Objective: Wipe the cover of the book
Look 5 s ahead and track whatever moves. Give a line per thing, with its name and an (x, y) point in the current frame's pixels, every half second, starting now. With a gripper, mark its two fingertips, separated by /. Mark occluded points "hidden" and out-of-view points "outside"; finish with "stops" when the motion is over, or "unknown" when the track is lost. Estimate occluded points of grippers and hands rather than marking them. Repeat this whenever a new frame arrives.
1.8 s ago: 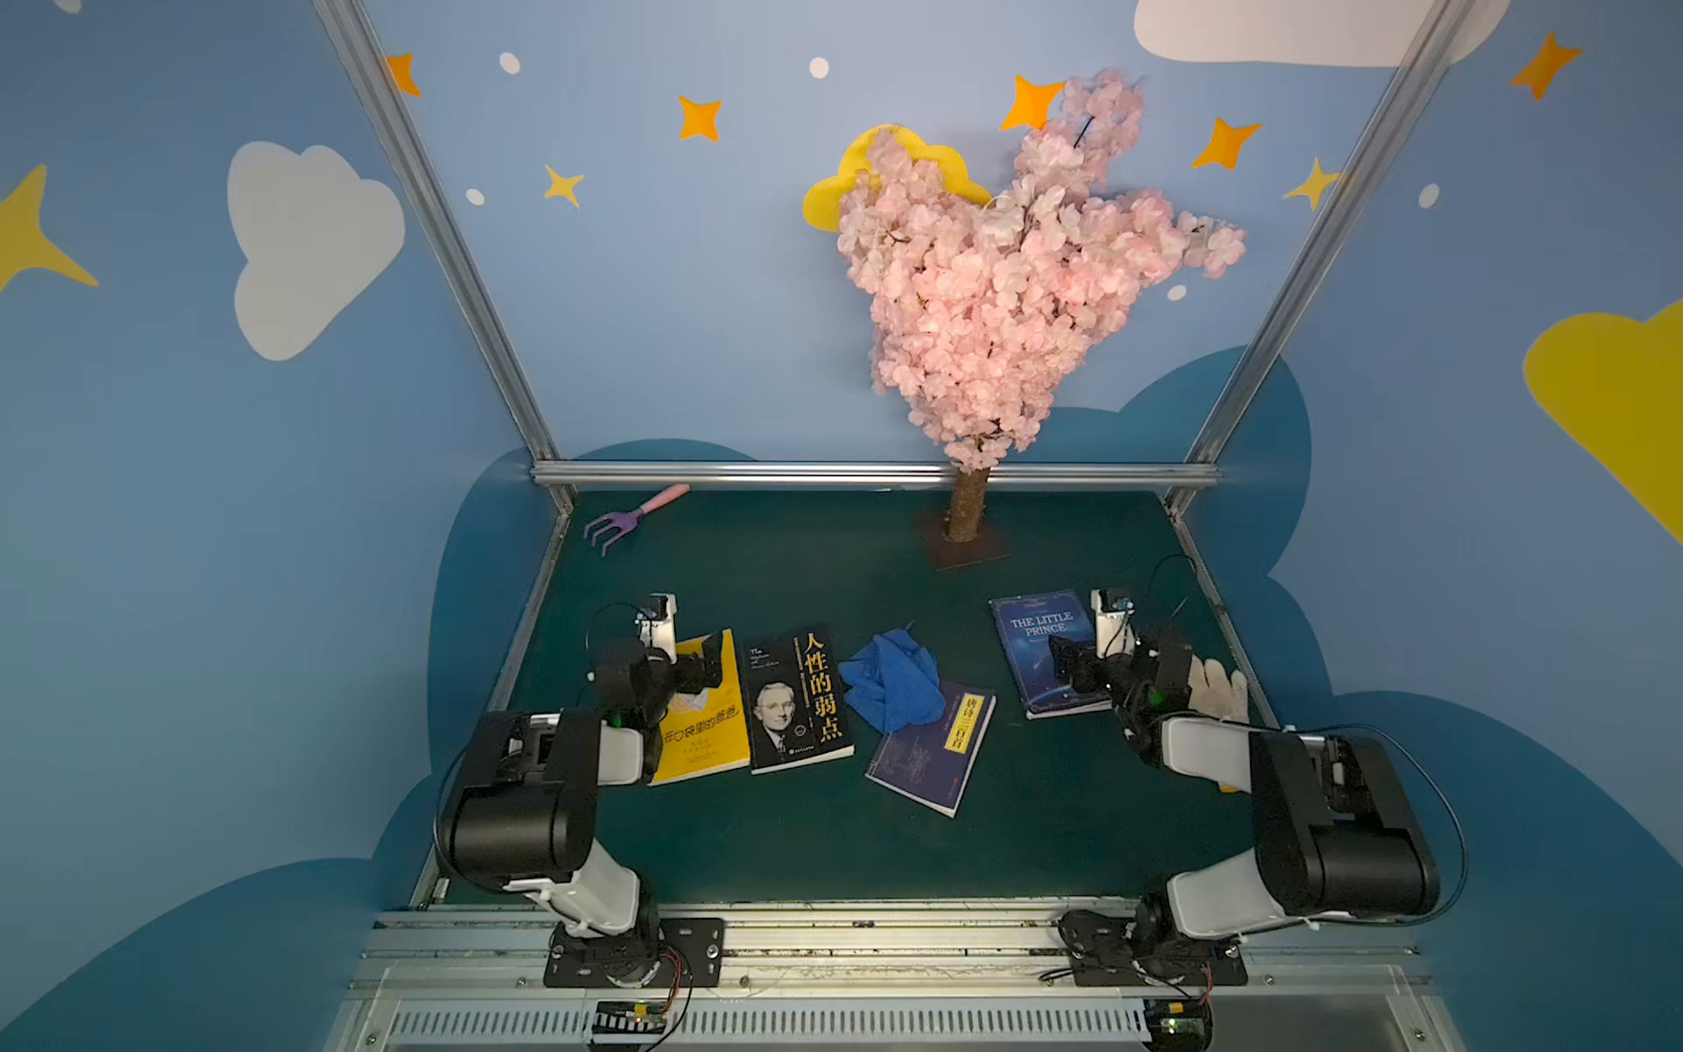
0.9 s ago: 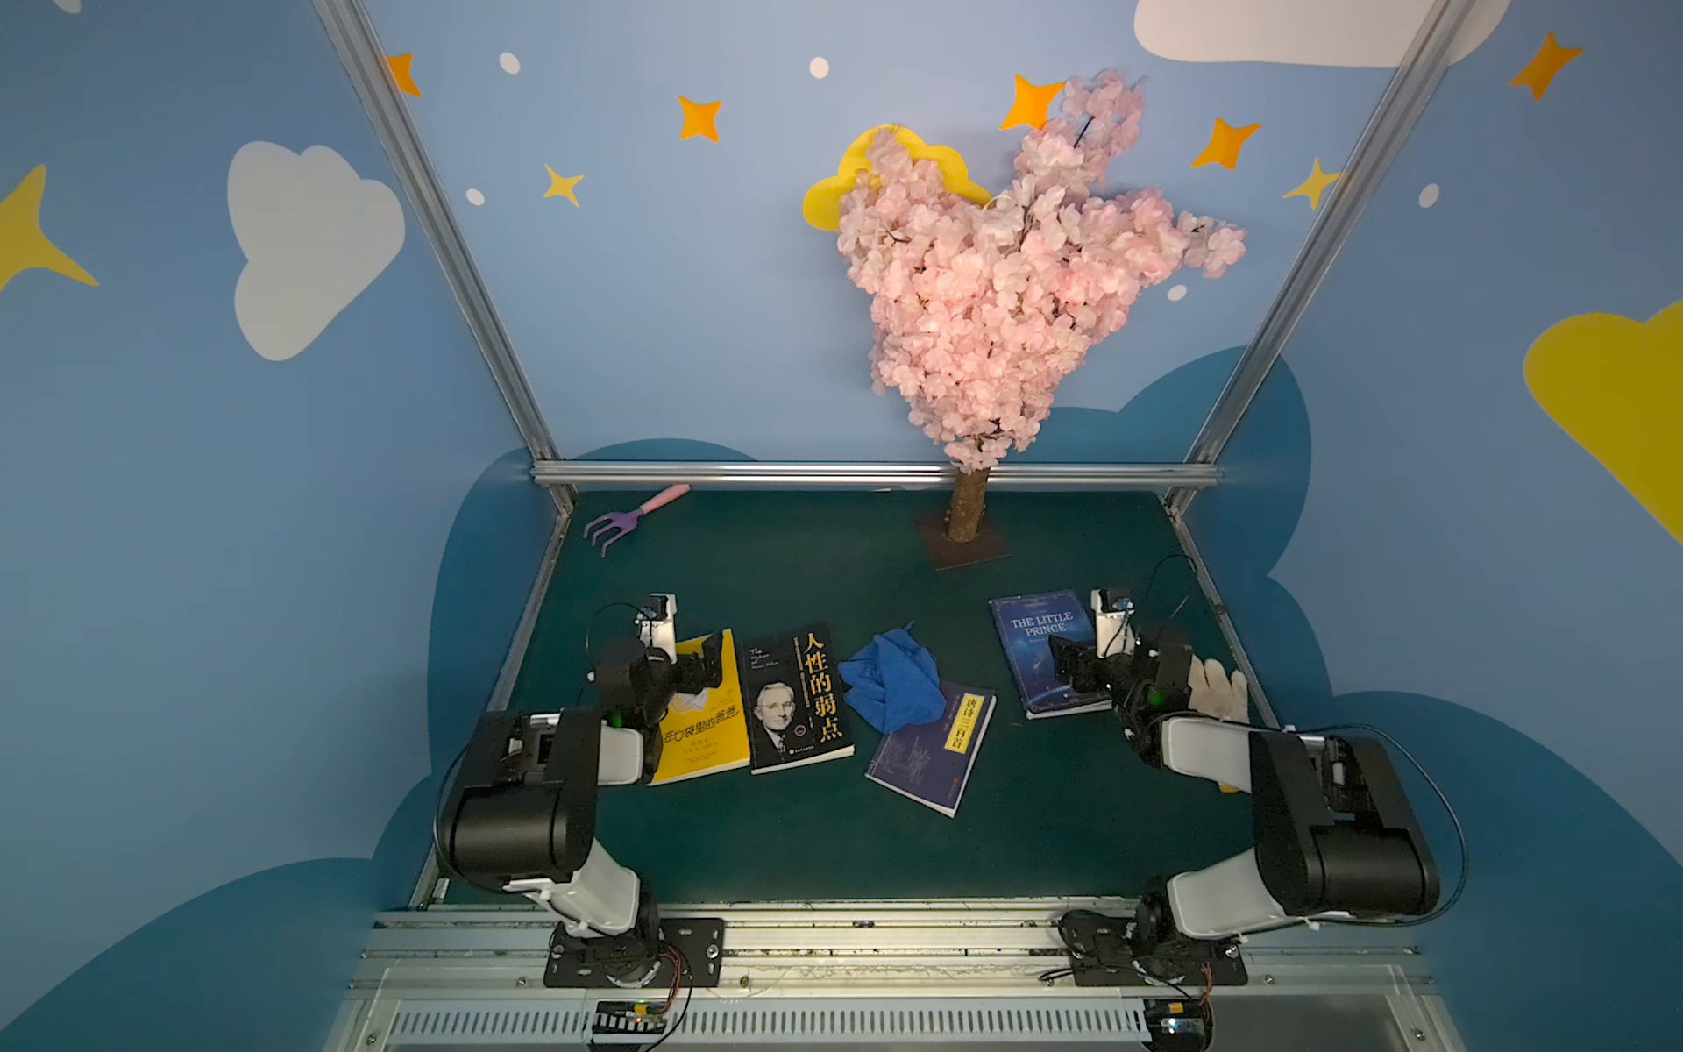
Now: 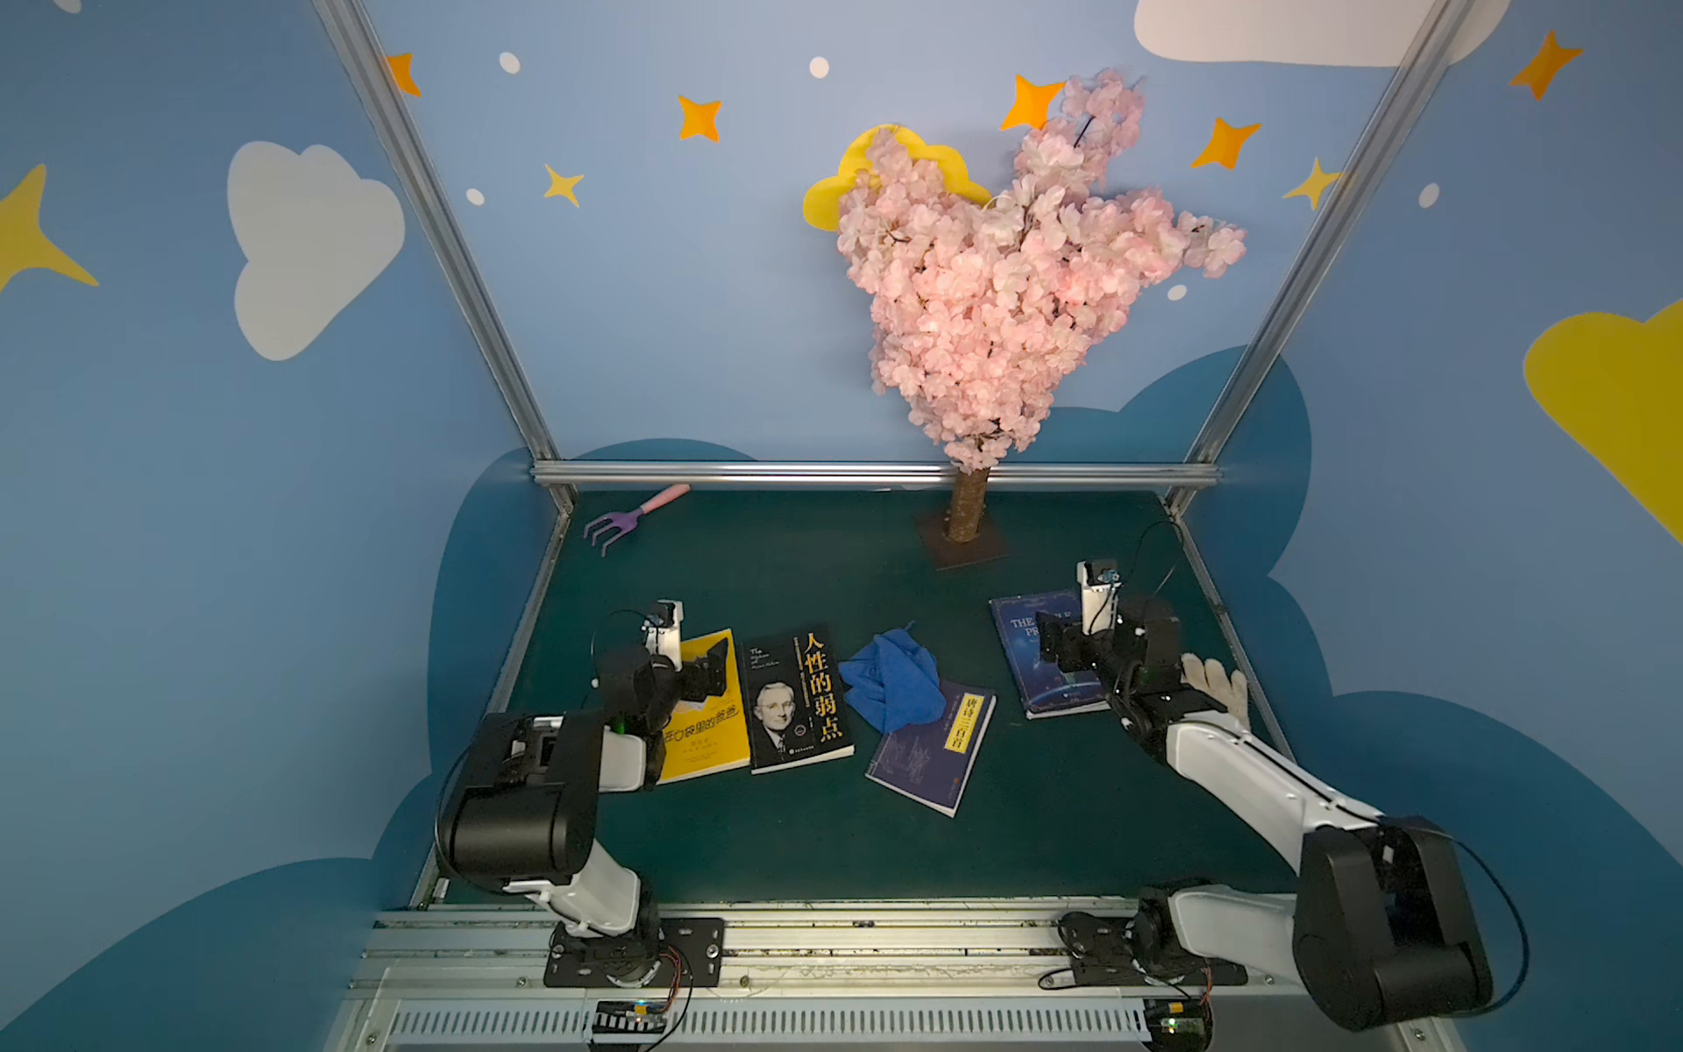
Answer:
blue cloth: (891, 681) (891, 681) (891, 681) (891, 681) (891, 681) (891, 681) (891, 681) (894, 681) (929, 679) (980, 675) (1015, 671)
left gripper: (726, 686)/(726, 647) (721, 680)/(724, 636) (716, 683)/(719, 634) (760, 687)/(761, 642) (782, 704)/(782, 662) (775, 716)/(775, 681) (798, 718)/(796, 686) (834, 699)/(829, 667) (866, 693)/(863, 659) (920, 709)/(924, 680) (941, 752)/(955, 729)
right gripper: (1044, 657)/(1036, 615) (1026, 673)/(1029, 637) (1015, 655)/(1026, 623) (1012, 651)/(1026, 621) (1026, 654)/(1039, 623) (1014, 672)/(1023, 640) (917, 699)/(910, 667) (898, 703)/(888, 677) (940, 695)/(929, 673) (994, 688)/(985, 668) (1031, 684)/(1023, 665)

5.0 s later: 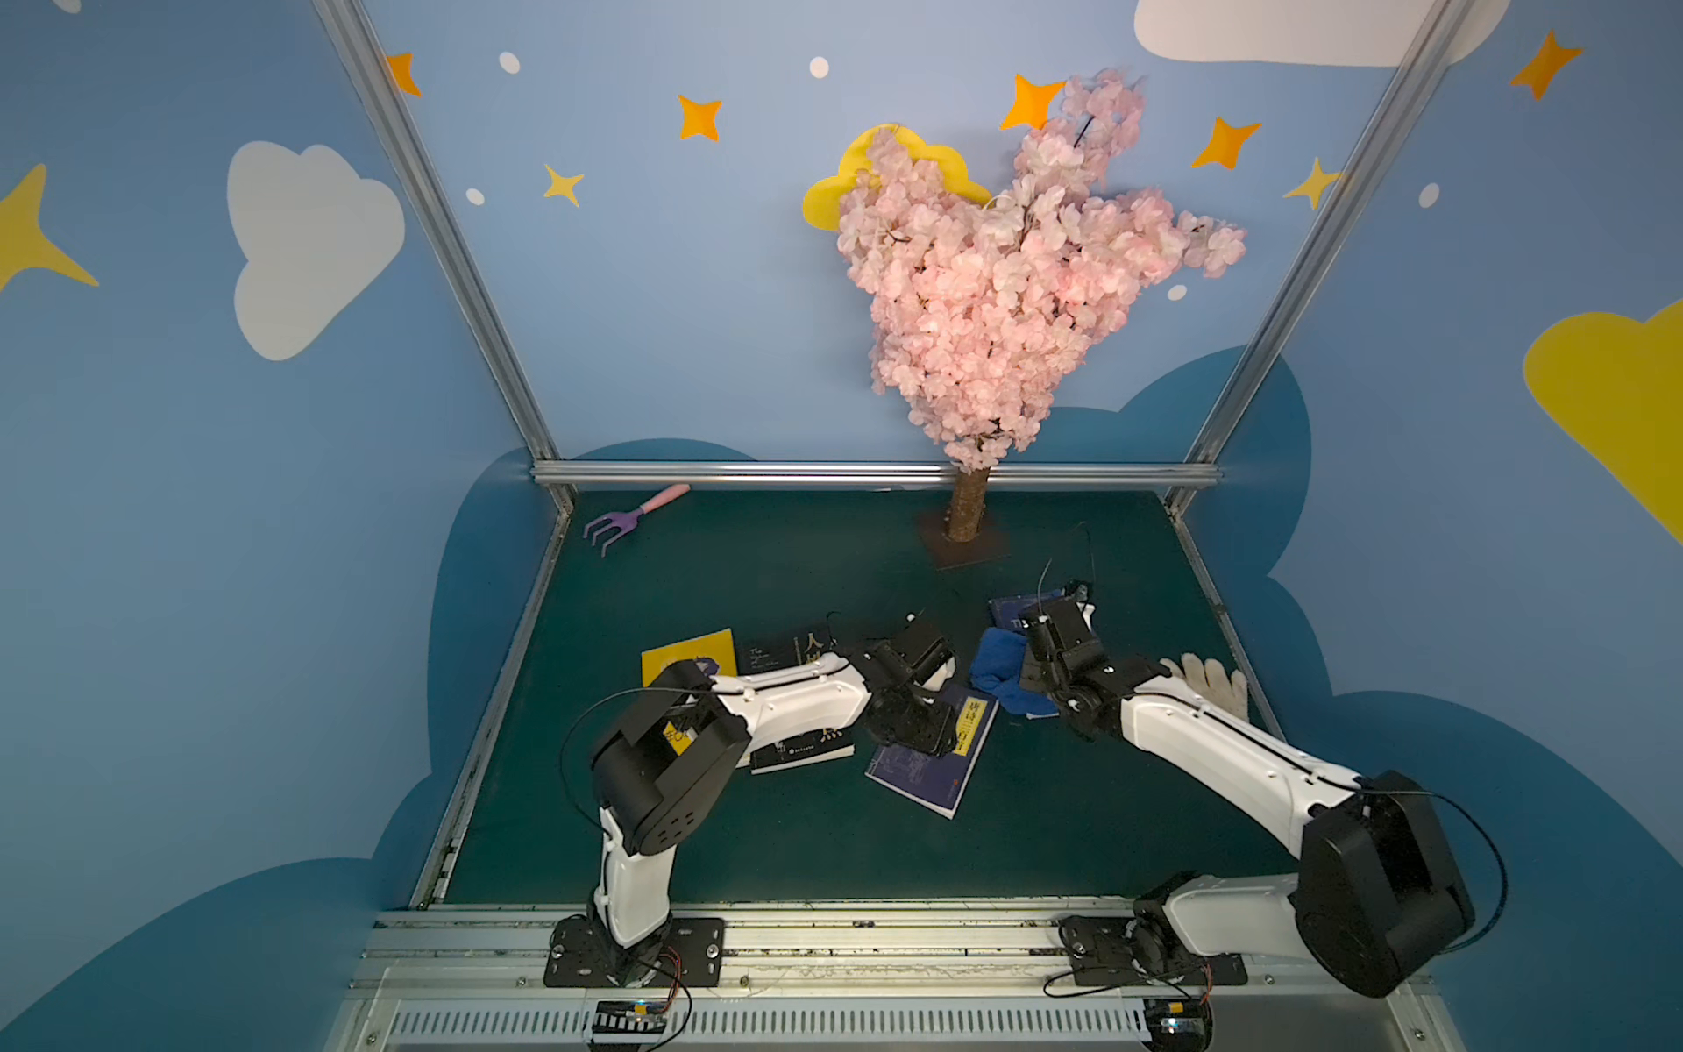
blue cloth: (1015, 671) (1017, 671) (1019, 670) (1019, 667) (1000, 664) (1014, 677) (984, 681) (982, 662) (976, 678) (961, 707) (957, 718)
purple book with yellow label: (934, 739) (934, 739) (942, 732) (960, 718) (960, 718) (960, 718) (943, 708) stops
left gripper: (941, 752)/(955, 729) (933, 800)/(946, 775) (948, 821)/(960, 794) (982, 787)/(989, 761) (948, 701)/(949, 673) (920, 696)/(925, 674) (905, 705)/(912, 685) (899, 707)/(907, 689) stops
right gripper: (1031, 684)/(1023, 665) (1033, 685)/(1025, 667) (1034, 686)/(1026, 667) (1030, 683)/(1023, 664) (998, 677)/(994, 654) (1004, 689)/(999, 669) (972, 688)/(967, 670) (975, 654)/(970, 636) (965, 663)/(959, 644) (943, 689)/(935, 671) (937, 704)/(929, 685)

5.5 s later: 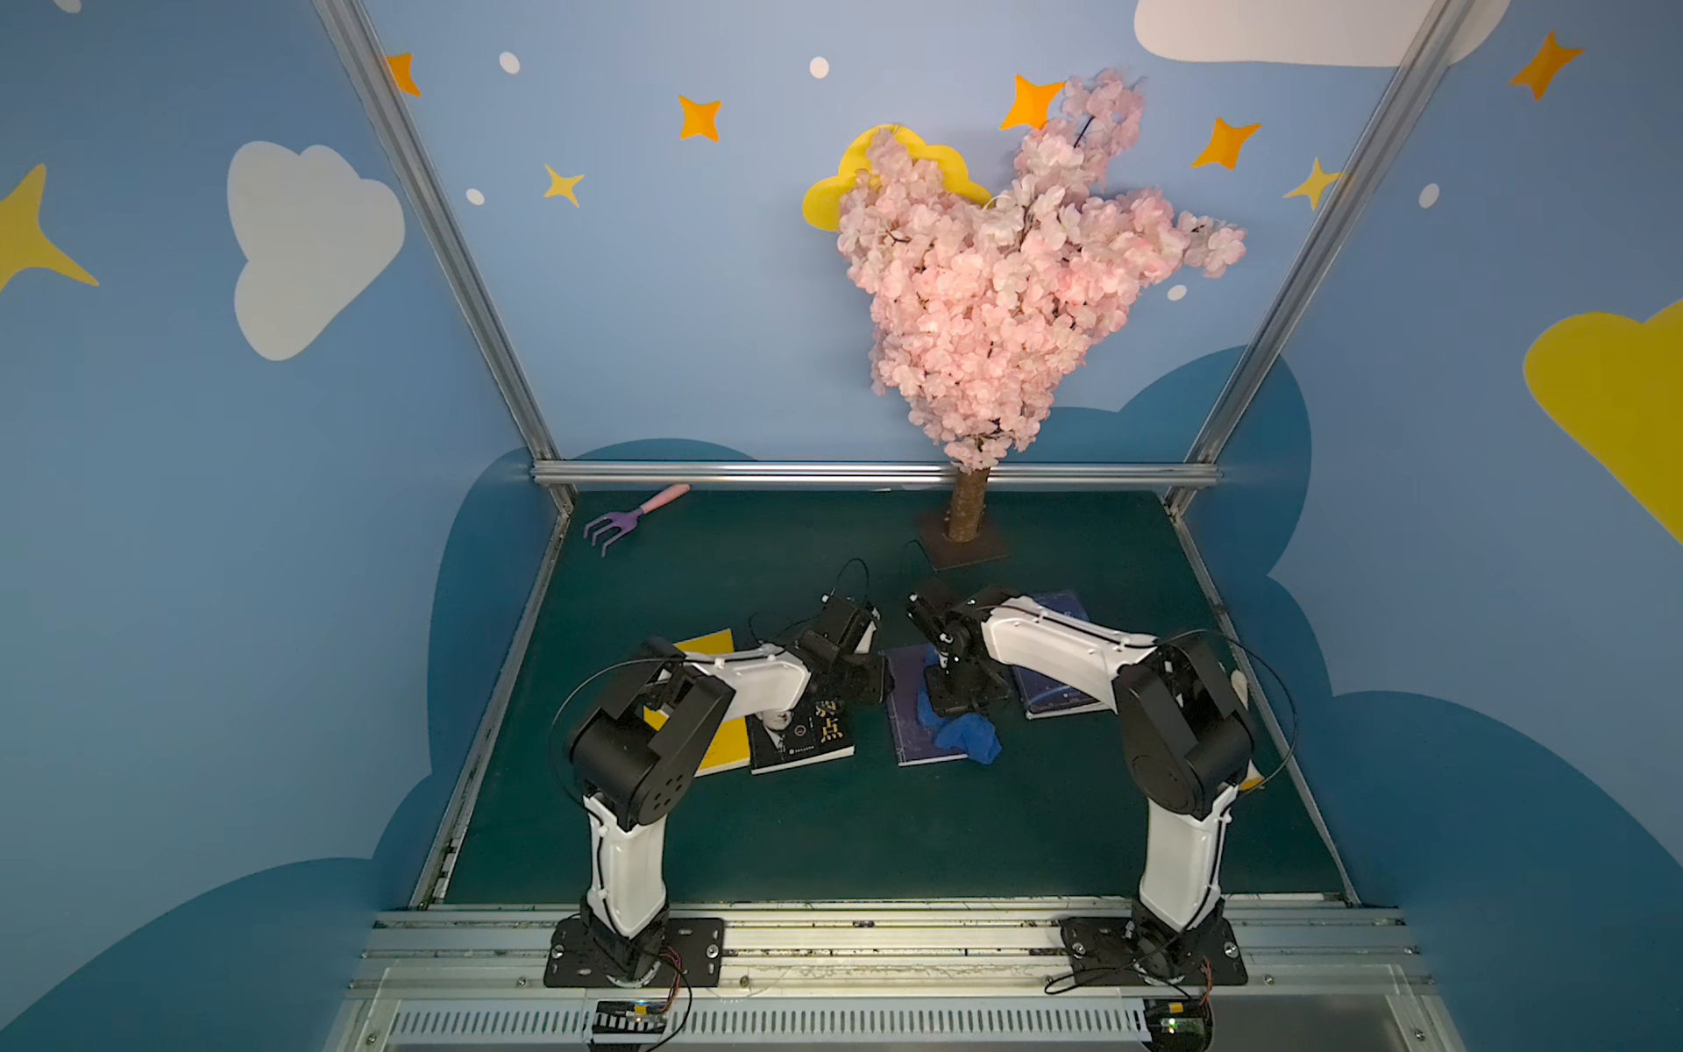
blue cloth: (960, 718) (951, 688) (960, 723) (949, 681) (963, 734) (944, 686) (955, 715) (976, 701) (997, 687) (1018, 673) (974, 673)
right gripper: (941, 710)/(934, 692) (937, 680)/(929, 664) (944, 718)/(936, 700) (936, 671)/(928, 655) (944, 729)/(936, 710) (936, 676)/(928, 660) (947, 710)/(939, 692) (967, 695)/(959, 677) (987, 680)/(979, 662) (1007, 665)/(999, 647) (966, 669)/(958, 650)

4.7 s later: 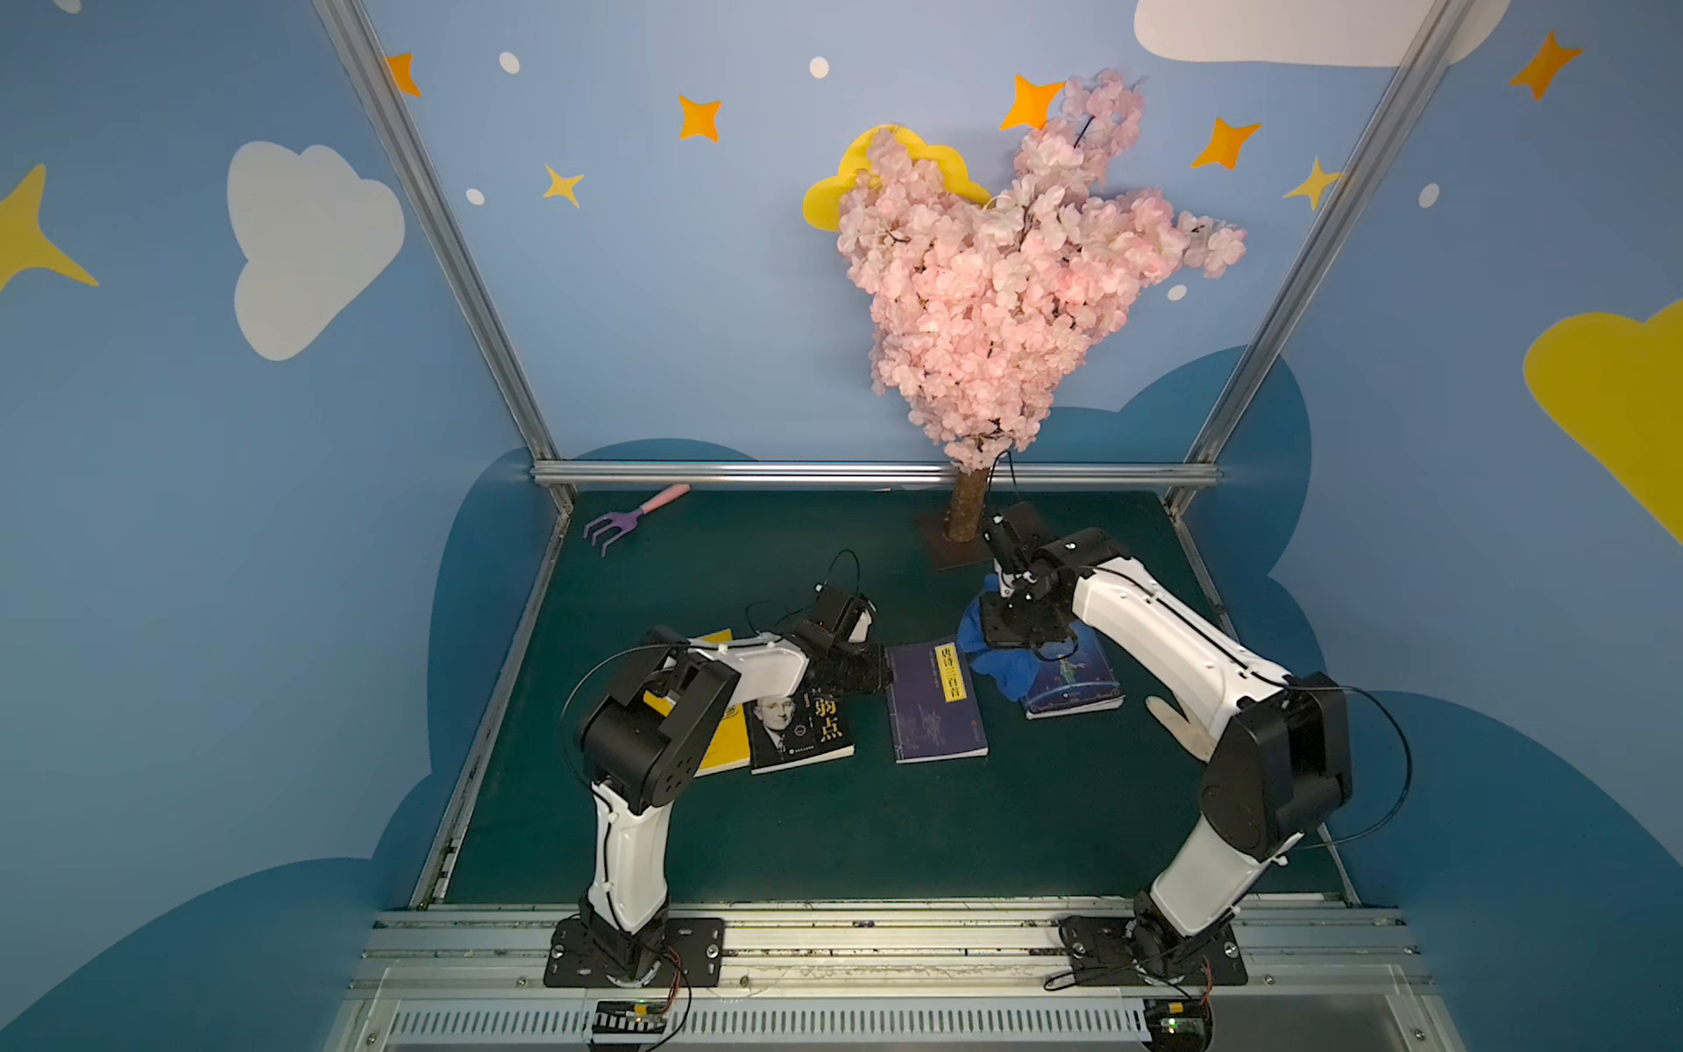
blue cloth: (1007, 642) (952, 694) (944, 686) (948, 700) (952, 713) (941, 679) (949, 723) (941, 699) (942, 709) (928, 688) (928, 691)
right gripper: (994, 642)/(986, 623) (947, 686)/(939, 668) (939, 676)/(931, 660) (941, 693)/(934, 676) (944, 710)/(936, 692) (931, 668)/(923, 652) (939, 721)/(931, 702) (930, 697)/(922, 678) (931, 704)/(923, 686) (917, 677)/(909, 661) (915, 680)/(908, 665)

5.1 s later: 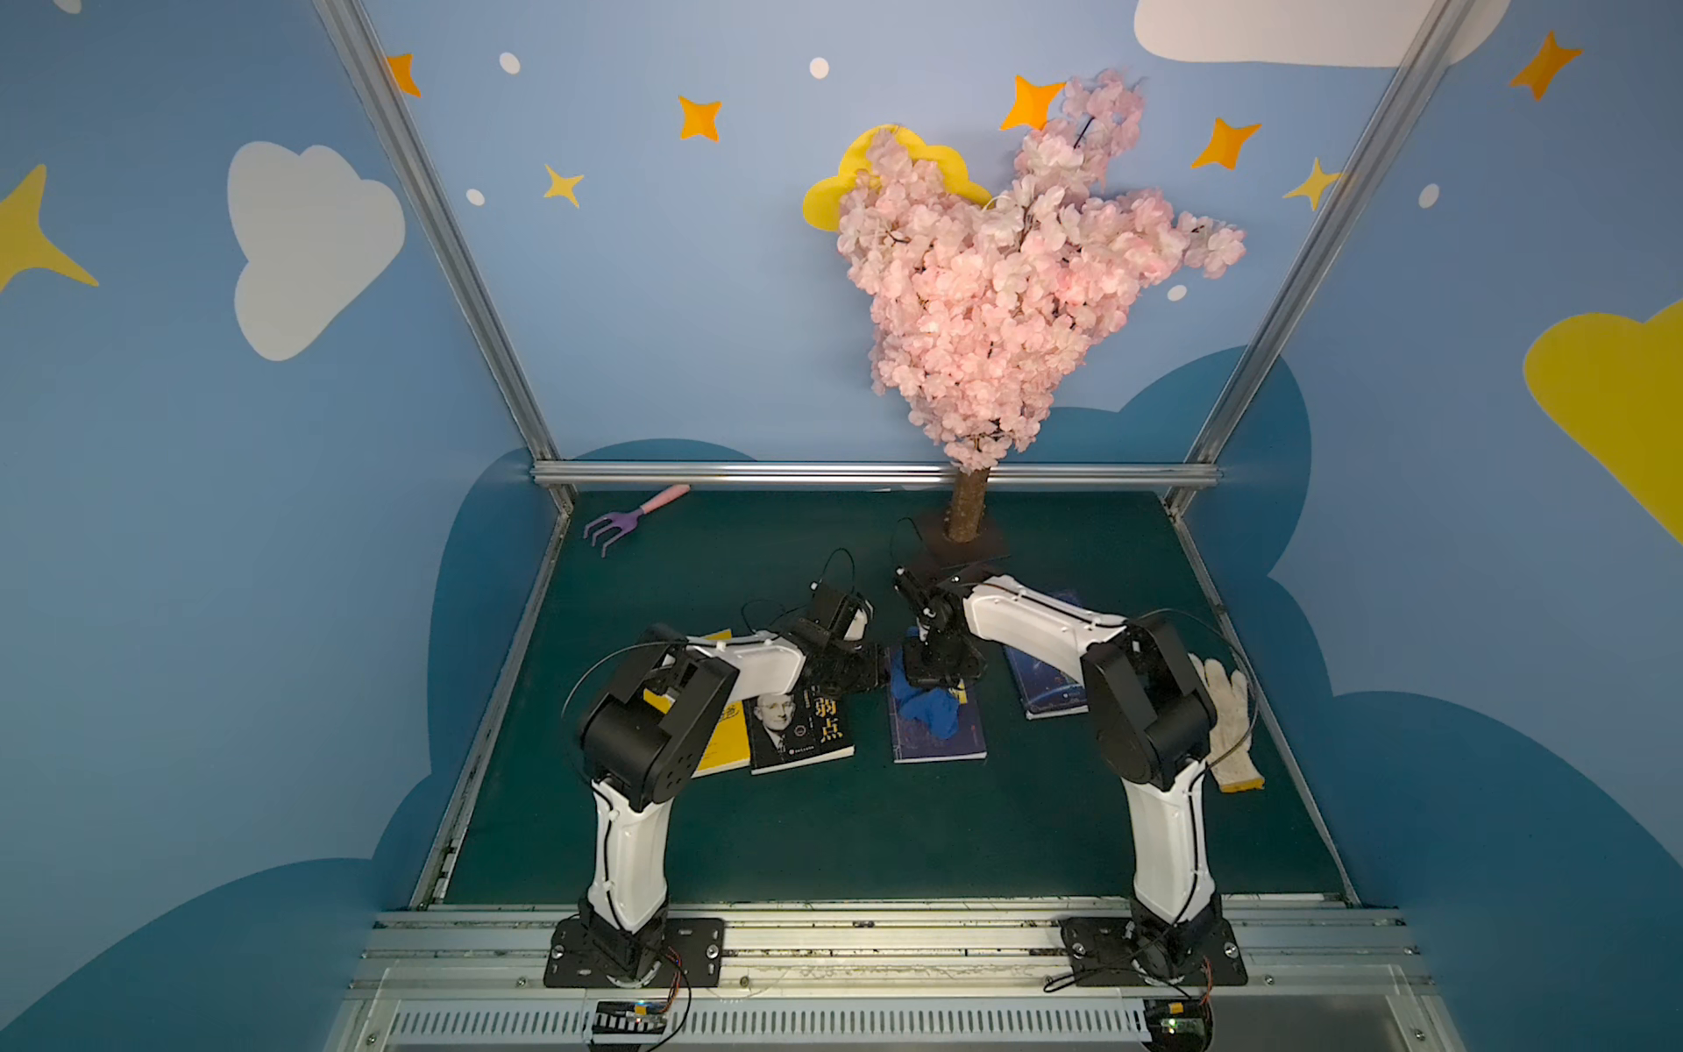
blue cloth: (928, 692) (931, 718) (948, 722) (962, 726) (945, 726) (987, 716) (1028, 707) (1066, 681) (1101, 652) (1085, 666) (1072, 696)
blue Little Prince book: (1052, 652) (1052, 652) (1052, 652) (1052, 652) (1052, 652) (1052, 652) (1052, 652) (1052, 652) (1052, 652) (1036, 652) (1016, 671)
left gripper: (884, 689)/(889, 673) (884, 689)/(889, 673) (884, 689)/(889, 673) (884, 689)/(889, 673) (884, 689)/(889, 673) (882, 688)/(888, 672) (879, 687)/(887, 669) (954, 684)/(965, 664) (1021, 711)/(1034, 689) (999, 692)/(1009, 674) (976, 693)/(987, 674)
right gripper: (915, 681)/(907, 665) (923, 723)/(915, 705) (941, 725)/(934, 706) (956, 726)/(948, 707) (937, 726)/(929, 707) (976, 720)/(968, 701) (1006, 723)/(998, 704) (1047, 697)/(1040, 678) (1113, 643)/(1107, 625) (1096, 655)/(1089, 639) (1065, 685)/(1060, 666)

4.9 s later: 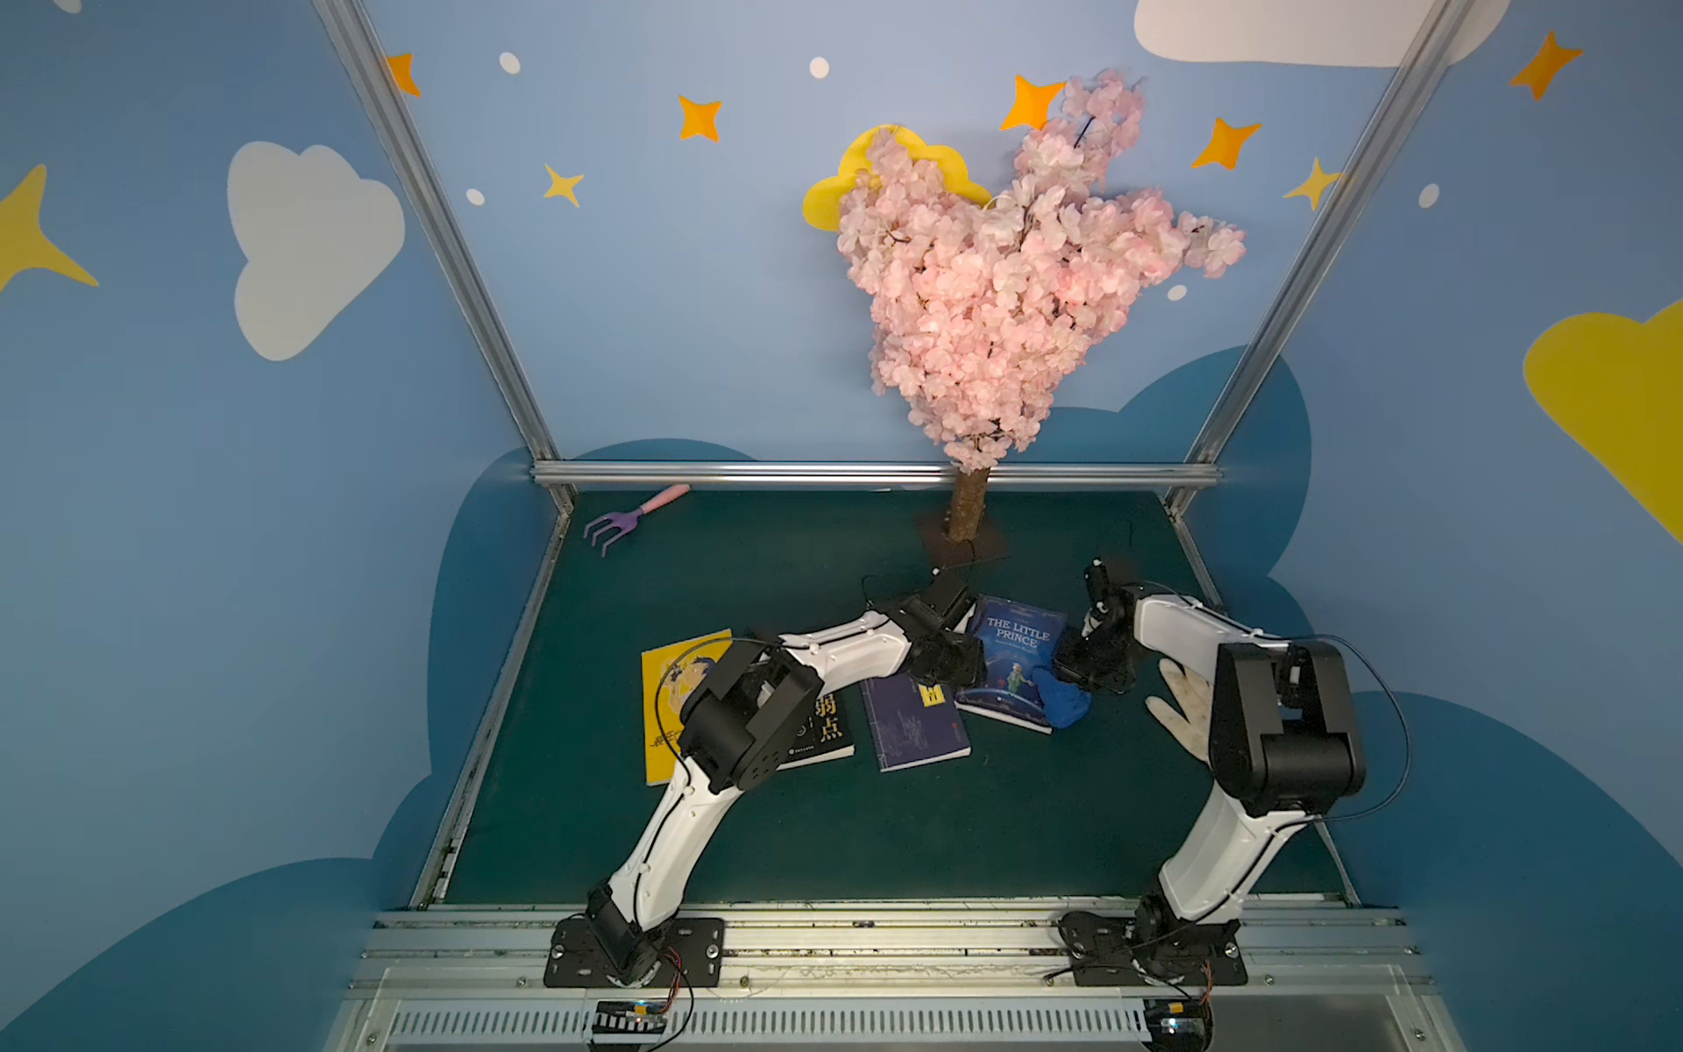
blue cloth: (1068, 689) (1091, 726) (1086, 734) (1064, 701) (1050, 699) (1044, 694) (1036, 709) (1044, 676) (1036, 715) (1036, 718) (1049, 687)
blue Little Prince book: (1012, 663) (1028, 702) stops
left gripper: (976, 684)/(986, 665) (978, 729)/(991, 707) stops
right gripper: (1062, 679)/(1057, 660) (1078, 710)/(1073, 692) (1070, 718)/(1065, 700) (1053, 683)/(1045, 667) (1038, 680)/(1030, 664) (1030, 677)/(1022, 661) (1020, 695)/(1012, 677) (1028, 657)/(1020, 642) (1020, 700)/(1012, 681) (1020, 705)/(1012, 686) (1040, 670)/(1032, 654)

